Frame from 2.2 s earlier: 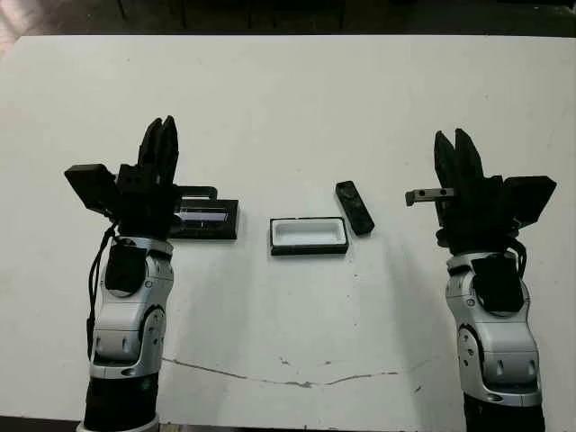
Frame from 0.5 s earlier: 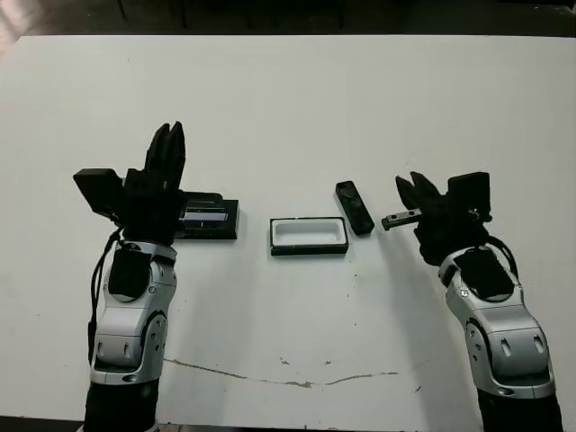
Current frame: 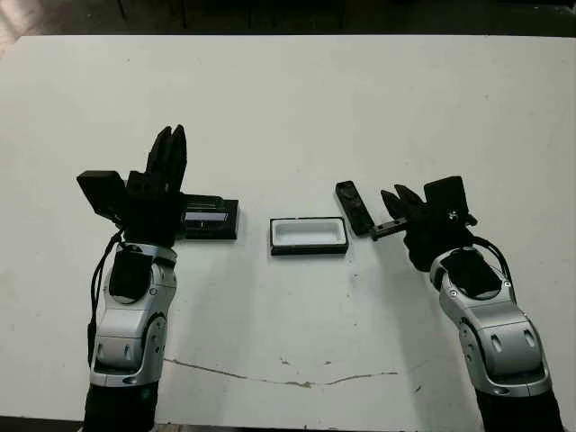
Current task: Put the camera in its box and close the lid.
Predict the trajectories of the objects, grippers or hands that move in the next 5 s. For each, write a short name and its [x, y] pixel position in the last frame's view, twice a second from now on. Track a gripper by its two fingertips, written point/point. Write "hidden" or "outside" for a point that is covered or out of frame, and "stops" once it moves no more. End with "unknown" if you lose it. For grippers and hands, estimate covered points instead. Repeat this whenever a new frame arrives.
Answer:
right gripper: [381, 191]/[395, 185] [371, 194]/[389, 186] [350, 209]/[401, 182] [344, 212]/[403, 185] [350, 210]/[414, 182] [341, 209]/[404, 185] [338, 208]/[398, 187] [339, 206]/[397, 188] [339, 205]/[395, 190] [339, 202]/[394, 189] [338, 206]/[379, 193]

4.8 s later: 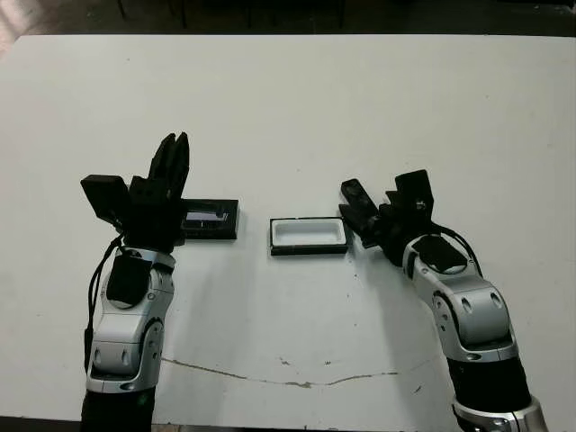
small black camera: [362, 205] [363, 205] [355, 192] [348, 179] [340, 166] [332, 192] [324, 218] [321, 228] [313, 233] [307, 233] [308, 233]
right gripper: [338, 204]/[385, 191] [338, 209]/[369, 196] [335, 200]/[361, 181] [331, 192]/[352, 166] [327, 184]/[344, 151] [323, 210]/[330, 177] [319, 237]/[317, 204] [317, 246]/[312, 213] [311, 249]/[305, 218] [305, 240]/[303, 199] [306, 213]/[317, 149]

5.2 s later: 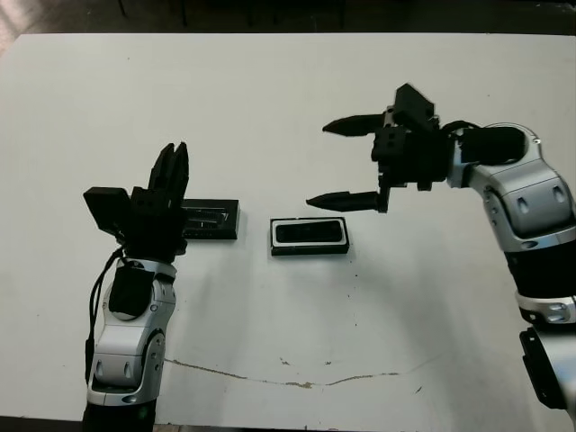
left gripper: [172, 143]/[184, 141] [172, 142]/[184, 141] [172, 142]/[184, 141] [173, 142]/[184, 141] [170, 142]/[181, 141] [167, 142]/[178, 140] [157, 125]/[170, 126] [148, 102]/[159, 110] [174, 158]/[178, 166] [175, 182]/[179, 191] [177, 192]/[181, 201]
right gripper: [306, 202]/[322, 129] [332, 140]/[392, 86] [329, 174]/[363, 143] [328, 195]/[339, 184] [347, 181]/[358, 171] [365, 168]/[377, 159] [380, 159]/[394, 152] [388, 159]/[402, 151] [383, 162]/[397, 154] [383, 166]/[396, 158] [383, 171]/[396, 162]

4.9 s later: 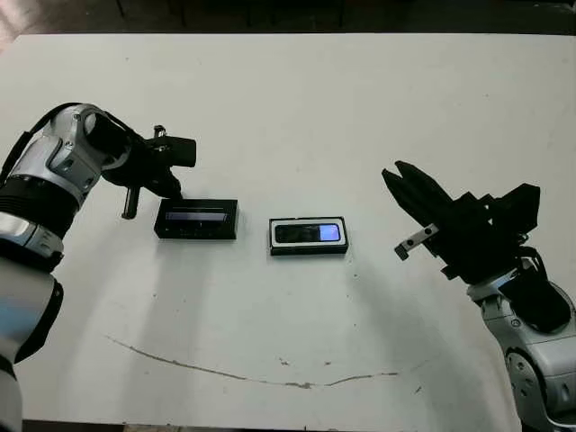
black box lid: [197, 220] [197, 231] [198, 242] stops
left gripper: [178, 191]/[182, 200] [166, 213]/[169, 222] [163, 231]/[163, 241] [155, 212]/[159, 220] [138, 175]/[149, 181] [155, 191]/[187, 217] [168, 208]/[213, 260] [165, 210]/[215, 262] [166, 212]/[215, 261] [167, 215]/[215, 261] [172, 218]/[216, 260]
right gripper: [383, 170]/[396, 161] [383, 174]/[395, 165] [382, 174]/[395, 166] [382, 174]/[395, 166] [383, 175]/[396, 166] [384, 178]/[397, 170] [381, 186]/[394, 178] stops

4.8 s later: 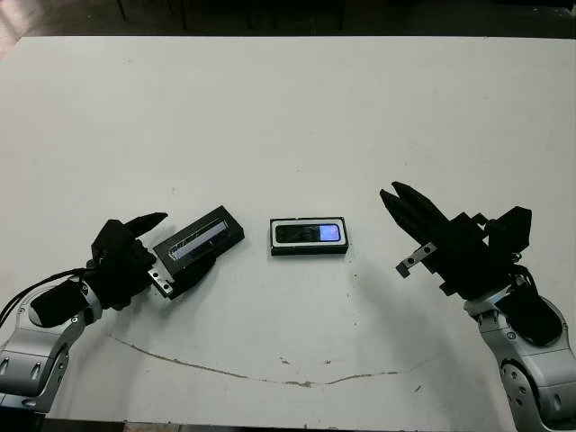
black box lid: [198, 244] [200, 245] [202, 243] [227, 210] [247, 197] [261, 210] [273, 220] [282, 223] [291, 227] [306, 228] [317, 232]
left gripper: [167, 214]/[216, 257] [182, 224]/[215, 265] [191, 227]/[216, 267] [214, 195]/[238, 237] [234, 182]/[255, 225] [250, 193]/[265, 236] [263, 202]/[274, 246] [273, 207]/[284, 252] [282, 212]/[294, 257] [295, 213]/[305, 259] [308, 215]/[311, 261]
right gripper: [381, 190]/[392, 182] [381, 190]/[394, 182] [382, 190]/[395, 181] [386, 184]/[399, 176] [390, 181]/[403, 172] [392, 180]/[405, 172] [394, 179]/[407, 171] [395, 179]/[408, 170] [397, 178]/[409, 170] [399, 177]/[412, 169] [400, 180]/[414, 172]

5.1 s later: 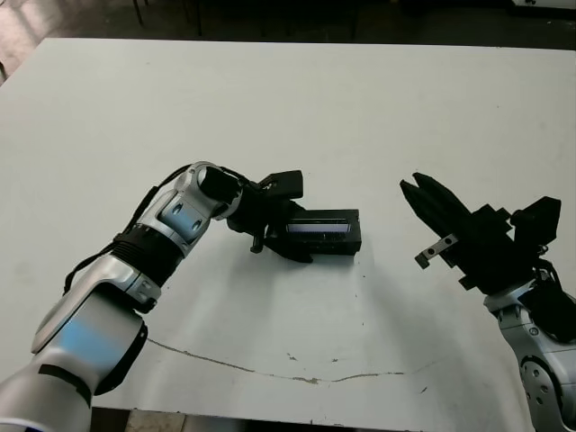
black box lid: [319, 232] [318, 233] [318, 235] [313, 232] [310, 231] [307, 231] [307, 231] [302, 229] [299, 231] stops
left gripper: [310, 215]/[312, 261] [309, 216]/[311, 262] [309, 217]/[311, 263] [304, 215]/[305, 262] [301, 215]/[303, 262] [301, 203]/[307, 269] [311, 202]/[316, 274] [258, 189]/[269, 255] [247, 204]/[256, 273] [247, 206]/[262, 271] [254, 200]/[270, 262]
right gripper: [400, 181]/[414, 173] [398, 183]/[411, 175] [396, 186]/[408, 178] [390, 184]/[403, 176] [388, 184]/[401, 175] [389, 183]/[401, 175] [390, 183]/[402, 175] stops

